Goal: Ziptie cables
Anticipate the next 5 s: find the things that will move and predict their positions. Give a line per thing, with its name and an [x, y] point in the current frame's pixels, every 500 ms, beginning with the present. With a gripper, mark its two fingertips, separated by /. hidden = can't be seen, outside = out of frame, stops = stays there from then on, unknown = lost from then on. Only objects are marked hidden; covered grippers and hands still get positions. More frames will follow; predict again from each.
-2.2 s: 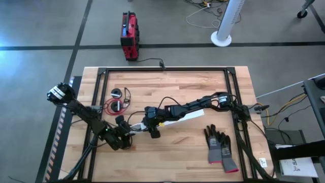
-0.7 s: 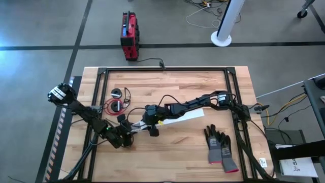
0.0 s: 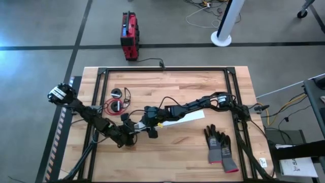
black zip tie: [138, 129] hidden [138, 124] [134, 124] [133, 124] [133, 124] [133, 125] [131, 125] [130, 124] hidden hidden
left gripper: [139, 131]/[140, 132] [143, 127]/[144, 129] [139, 121]/[141, 128] [137, 118]/[140, 130] [137, 119]/[140, 130] [137, 121]/[140, 130] [137, 121]/[141, 130] [136, 120]/[140, 130] stops

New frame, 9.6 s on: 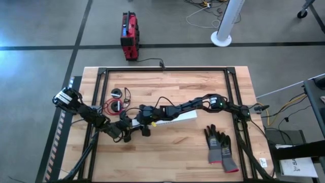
left gripper: [134, 120]/[138, 130] [134, 120]/[138, 130] [134, 120]/[139, 130] [136, 124]/[138, 134] [135, 115]/[135, 126] [132, 109]/[132, 118] [129, 111]/[129, 116] [127, 113]/[127, 114] [128, 112]/[128, 113] stops
right gripper: [132, 119]/[134, 128] [133, 119]/[134, 128] [133, 119]/[135, 128] [135, 112]/[137, 124] [152, 105]/[153, 117] [173, 102]/[174, 112] [191, 103]/[191, 108] [205, 104]/[205, 105] [204, 106]/[204, 108] [204, 109]/[204, 110] [204, 110]/[204, 112]

